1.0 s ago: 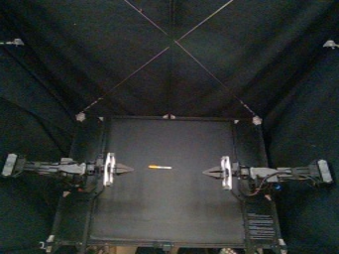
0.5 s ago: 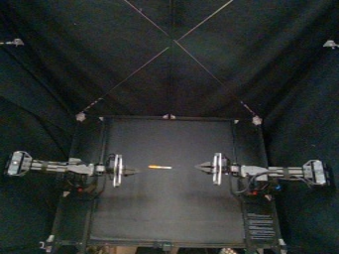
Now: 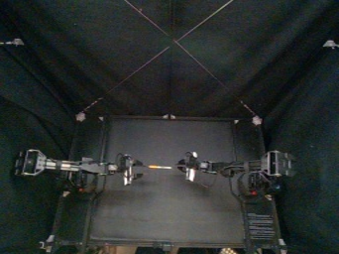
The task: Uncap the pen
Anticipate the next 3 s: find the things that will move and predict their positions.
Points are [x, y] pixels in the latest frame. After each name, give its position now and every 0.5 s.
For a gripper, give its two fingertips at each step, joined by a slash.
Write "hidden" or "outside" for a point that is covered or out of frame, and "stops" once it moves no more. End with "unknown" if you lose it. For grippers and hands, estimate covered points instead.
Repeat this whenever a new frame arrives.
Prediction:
left gripper: [144, 164]/[144, 174] [144, 162]/[144, 177] [144, 163]/[144, 178] [148, 163]/[148, 176] [151, 164]/[151, 175] [153, 166]/[153, 174] [153, 168]/[153, 171]
right gripper: [177, 163]/[176, 168] [169, 164]/[167, 171] [168, 166]/[167, 170] [168, 167]/[167, 170] [168, 168]/[167, 171] [167, 170]/[166, 173] [169, 169]/[169, 171]

